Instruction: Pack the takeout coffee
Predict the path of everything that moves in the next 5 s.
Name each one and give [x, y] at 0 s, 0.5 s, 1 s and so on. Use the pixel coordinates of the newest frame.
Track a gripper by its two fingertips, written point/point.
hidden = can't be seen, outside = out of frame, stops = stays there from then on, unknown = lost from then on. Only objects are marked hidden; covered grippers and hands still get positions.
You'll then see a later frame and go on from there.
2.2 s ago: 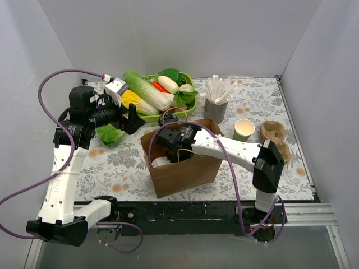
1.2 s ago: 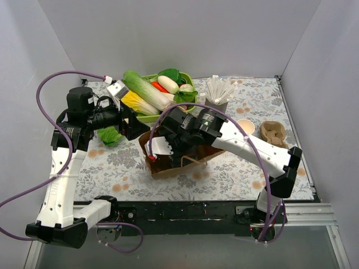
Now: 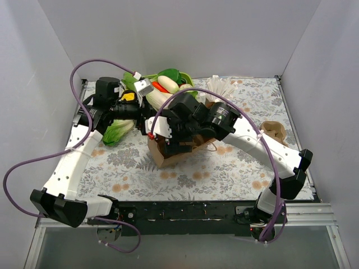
brown paper bag: [181, 141] [177, 143] [174, 146] [171, 162] [167, 192] [158, 202] [154, 191] [157, 159] [152, 153] [147, 144] [136, 150]
brown pulp cup carrier: hidden hidden [167, 152] [168, 163] [170, 186] [166, 195] [161, 190] [156, 173] hidden hidden hidden
robot's left gripper: [160, 116]/[166, 128] [162, 122]/[163, 123] [153, 121]/[153, 122] [143, 151]/[144, 152] [142, 177]/[142, 178] [140, 187]/[140, 189] [138, 154]/[138, 155] [136, 147]/[136, 148] [122, 139]/[122, 140] [117, 129]/[127, 141] [120, 123]/[133, 131]
robot's right gripper: [175, 147]/[173, 124] [178, 138]/[178, 114] [203, 84]/[221, 58] [212, 99]/[227, 78] [213, 108]/[227, 89] [211, 112]/[224, 93] [211, 110]/[225, 91] [209, 112]/[220, 96] [198, 116]/[204, 104] [191, 114]/[197, 103] [176, 129]/[180, 120]

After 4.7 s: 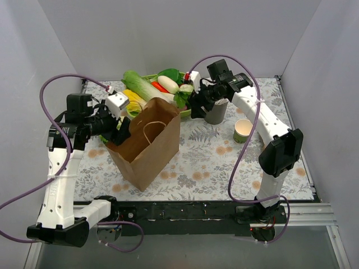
brown paper bag: [146, 144] [130, 154] [125, 156] [125, 156] [125, 156] [125, 156] [125, 156] stops
green coffee cup with black lid: hidden [168, 123] [168, 123] [168, 123] [168, 123] [168, 123] [179, 133] [195, 148] [205, 156] stops
robot's left gripper: [118, 124]/[130, 134] [121, 126]/[130, 131] [116, 130]/[123, 135] [115, 130]/[124, 136] [115, 130]/[125, 136] [115, 130]/[125, 136] [119, 129]/[129, 136] [125, 128]/[135, 135] [128, 126]/[139, 134] stops
robot's right gripper: [191, 117]/[196, 107] [162, 145]/[164, 134] [166, 120]/[172, 106] [166, 120]/[176, 108] [163, 123]/[174, 112] [163, 122]/[173, 112] [177, 131]/[183, 120] [199, 152]/[197, 138] [206, 158]/[202, 141] [207, 156]/[207, 138] [204, 157]/[206, 141]

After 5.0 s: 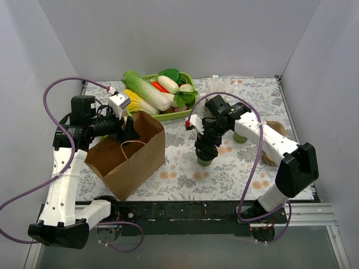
brown paper bag: [127, 155] [127, 155] [127, 155] [127, 155] [127, 155] [127, 155] [126, 155] [126, 155] [129, 147] [135, 133] [143, 128]
green coffee cup with black lid: [205, 156] [205, 156] [205, 156] [205, 156] [205, 156] [205, 156] [207, 153] [206, 153] [207, 149] [209, 142] [208, 129]
robot's left gripper: [130, 126]/[141, 135] [130, 126]/[140, 135] [130, 126]/[141, 135] [130, 126]/[141, 135] [130, 125]/[141, 134] [131, 125]/[141, 134] [122, 105]/[139, 119] [89, 115]/[114, 128] [114, 136]/[116, 138] [123, 117]/[124, 118] [141, 115]/[141, 116]
robot's right gripper: [204, 157]/[206, 141] [205, 157]/[206, 140] [206, 156]/[206, 139] [206, 156]/[205, 139] [206, 158]/[205, 141] [206, 157]/[205, 142] [208, 156]/[208, 141] [207, 154]/[208, 139] [206, 152]/[208, 137] [211, 146]/[214, 131] [210, 134]/[215, 118]

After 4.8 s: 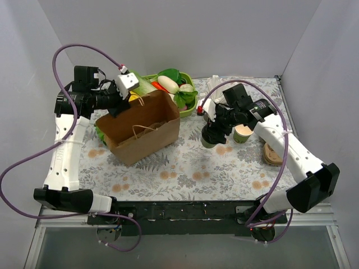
brown paper bag: [140, 128] [148, 129] [153, 128] [153, 129] [154, 128] [163, 123] [172, 126] [171, 128] [167, 134] [167, 145] [170, 152]
green coffee cup with black lid: [210, 137] [203, 114] [197, 99] [190, 98] [184, 97] [185, 94] [190, 102] [188, 117] hidden hidden hidden
brown pulp cup carrier: [145, 140] hidden hidden hidden hidden hidden [169, 134] [167, 138] [164, 142] [163, 143] hidden
robot's left gripper: [131, 106]/[131, 107] [153, 119]/[154, 120] [140, 100]/[152, 115] [120, 94]/[134, 105] [132, 108]/[133, 108] [136, 100]/[137, 101] [149, 106]/[149, 107] [151, 108]/[152, 109] [150, 113]/[151, 114] [148, 113]/[157, 133] [133, 102]/[151, 115]
robot's right gripper: [211, 140]/[215, 124] [208, 107]/[216, 88] [204, 108]/[211, 87] [196, 109]/[201, 89] [189, 103]/[195, 82] [191, 99]/[198, 78] [194, 108]/[200, 88] [193, 123]/[197, 102] [189, 135]/[187, 114] [193, 160]/[187, 141] [201, 158]/[194, 140]

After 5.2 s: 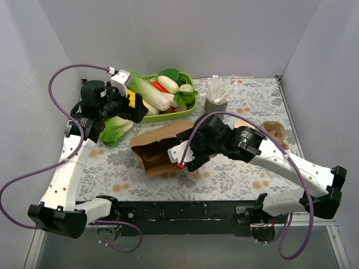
brown paper bag: [170, 148] [166, 136] [164, 146] [168, 134] [169, 143] [170, 144] [170, 139] [170, 136] [169, 131] [166, 123] [164, 122]
green coffee cup with black lid: hidden [181, 131] [178, 140] [173, 128] hidden hidden hidden hidden hidden hidden hidden
brown pulp cup carrier: [164, 149] [162, 143] [163, 148] [163, 138] [164, 141] [165, 142] [165, 140] [165, 139] [164, 138] hidden hidden
robot's left gripper: [130, 101]/[148, 109] [134, 106]/[149, 112] [140, 109]/[153, 114] [142, 109]/[155, 114] [143, 109]/[155, 114] [143, 108]/[155, 114] [145, 108]/[157, 113] [145, 108]/[157, 114] [145, 108]/[157, 114] stops
robot's right gripper: [190, 155]/[183, 137] [185, 143]/[183, 124] [182, 152]/[177, 134] [178, 141]/[174, 124] [175, 152]/[167, 135] [177, 153]/[168, 138] [180, 140]/[172, 124] [177, 138]/[169, 124] [177, 138]/[170, 123] [175, 134]/[167, 120] [174, 133]/[165, 120]

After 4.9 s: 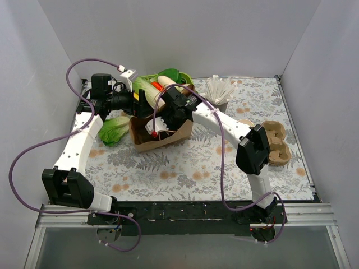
brown paper bag: [163, 121] [167, 127] [170, 129] [171, 128] [176, 129] [177, 129] [180, 124] [184, 122] stops
robot's left gripper: [143, 106]/[156, 112] [109, 73]/[132, 77] [108, 72]/[131, 76] [112, 77]/[135, 84] [114, 78]/[136, 86] [133, 95]/[149, 105] [138, 106]/[152, 112] [138, 108]/[153, 115] [144, 84]/[156, 98] [168, 87]/[174, 98] [165, 100]/[166, 101]
robot's right gripper: [174, 133]/[166, 120] [179, 139]/[170, 126] [181, 145]/[171, 133] [179, 145]/[171, 132] [184, 145]/[178, 130] [184, 142]/[181, 124] [182, 135]/[181, 116] [178, 128]/[178, 107] [180, 119]/[183, 95] [187, 111]/[194, 86] [203, 92]/[216, 69]

